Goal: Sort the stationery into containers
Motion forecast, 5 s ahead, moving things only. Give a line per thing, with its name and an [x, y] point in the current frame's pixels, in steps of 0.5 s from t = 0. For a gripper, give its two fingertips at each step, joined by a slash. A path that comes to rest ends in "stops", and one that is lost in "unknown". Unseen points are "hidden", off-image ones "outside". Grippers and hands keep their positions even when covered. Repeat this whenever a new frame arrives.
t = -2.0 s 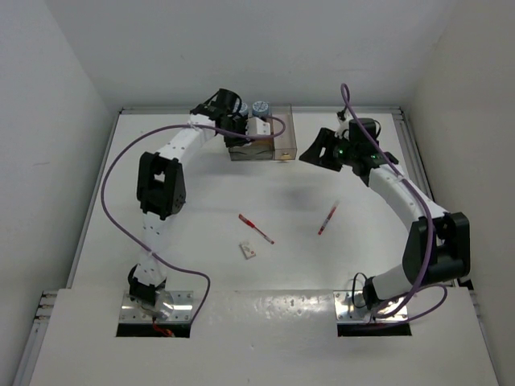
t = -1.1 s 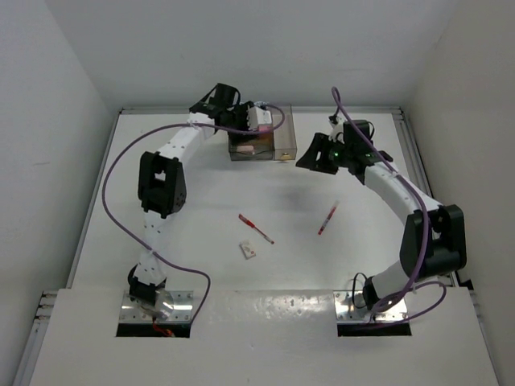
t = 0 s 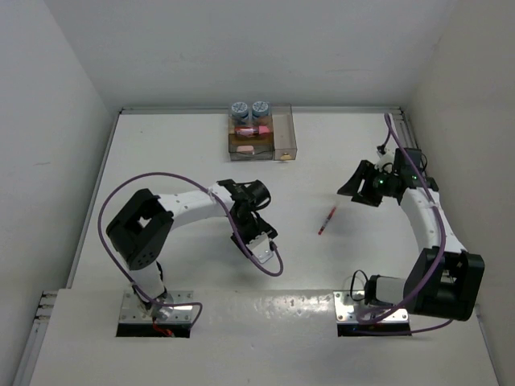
white eraser: hidden hidden hidden [262, 115] [265, 122] [266, 132] [266, 141] [263, 152] stops
robot's left gripper: [265, 241]/[251, 252] [255, 248]/[240, 257] [255, 241]/[248, 247] [262, 121]/[263, 129] [262, 121]/[266, 127] [265, 132]/[267, 137] [262, 133]/[269, 146] [252, 113]/[265, 132] [232, 132]/[248, 152] [223, 137]/[242, 153] [220, 139]/[240, 154]
robot's right gripper: [339, 192]/[351, 198] [340, 192]/[352, 199] [337, 193]/[349, 199] [333, 182]/[345, 186] [332, 180]/[344, 185] [332, 180]/[344, 185] [331, 179]/[343, 184] [327, 195]/[338, 193] [328, 211]/[336, 208] [324, 223]/[333, 225] [327, 222]/[329, 222]

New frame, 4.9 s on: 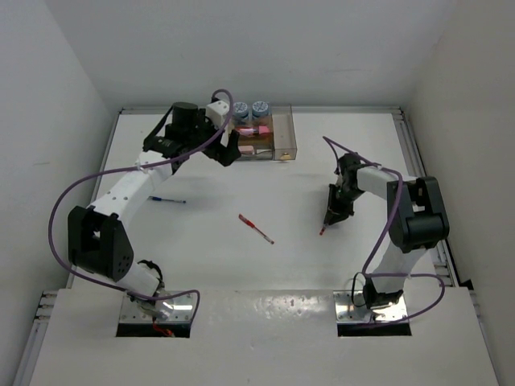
red pen with clear cap: [328, 219] [325, 202] [312, 189] [297, 146] [288, 116] [289, 120] [289, 130] [289, 141] stops
robot's left gripper: [220, 139]/[240, 154] [219, 148]/[238, 163] [219, 159]/[236, 172] [219, 158]/[236, 172] [217, 159]/[234, 172] [216, 158]/[234, 170] [216, 164]/[233, 176] [233, 189]/[235, 209] [246, 211]/[241, 225] [252, 217]/[246, 226] [253, 220]/[248, 227]
robot's right gripper: [326, 222]/[330, 223] [326, 210]/[327, 210] [311, 195]/[312, 194] [299, 160]/[300, 159] [290, 129]/[291, 128] [290, 127]/[291, 127] [283, 134]/[291, 134] [289, 130]/[300, 130] [318, 185]/[326, 184] [319, 195]/[327, 193] [314, 196]/[322, 194]

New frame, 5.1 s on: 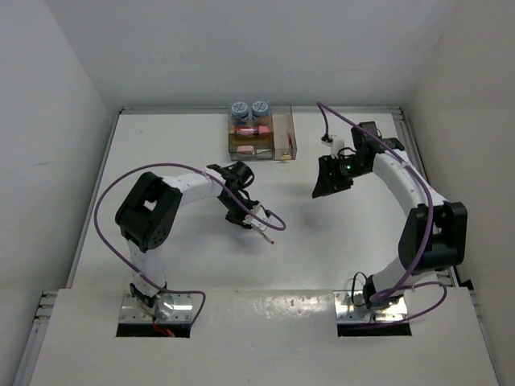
red pen with red grip: [256, 229] [257, 228] hidden [280, 207] [282, 190] [286, 150] [288, 132] [279, 141] stops
robot's left gripper: [252, 222]/[247, 229] [251, 223]/[249, 225] [268, 197]/[267, 200] [271, 199]/[270, 201] [274, 171]/[267, 201] [212, 134]/[230, 159] [169, 148]/[195, 162] [157, 164]/[182, 176] [145, 166]/[160, 184] [147, 176]/[153, 196] [154, 185]/[158, 203]
robot's right gripper: [313, 196]/[322, 194] [304, 201]/[312, 199] [282, 213]/[291, 213] [277, 213]/[283, 214] [283, 208]/[284, 208] [289, 127]/[290, 127] [287, 137]/[289, 137] [279, 138]/[289, 138] [274, 132]/[288, 134] [281, 128]/[295, 130] [282, 134]/[296, 137]

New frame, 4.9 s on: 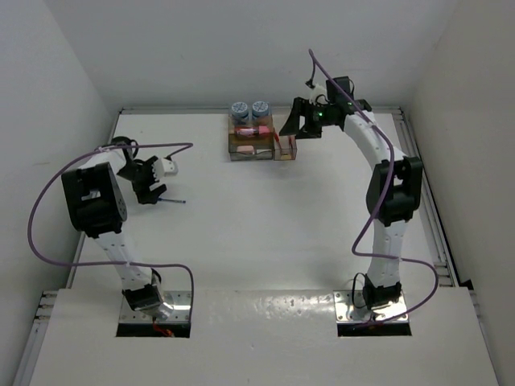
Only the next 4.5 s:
blue pen: [164, 199] [168, 201] [199, 182] [232, 180] [250, 182] [260, 173] [278, 148] [288, 129] [288, 130] [287, 140]
robot's left gripper: [153, 184]/[157, 202] [159, 197]/[159, 204] [193, 179]/[192, 181] [231, 174]/[230, 176] [248, 178]/[247, 179] [253, 167]/[244, 187] [214, 106]/[233, 135] [190, 137]/[215, 150] [185, 146]/[209, 151] [172, 146]/[197, 149]
robot's right gripper: [281, 134]/[296, 137] [281, 141]/[294, 145] [258, 177]/[269, 183] [257, 182]/[264, 184] [254, 188]/[259, 188] [254, 192]/[255, 192] [282, 139]/[283, 139] [288, 137]/[289, 137] [283, 130]/[292, 131] [283, 125]/[304, 125]

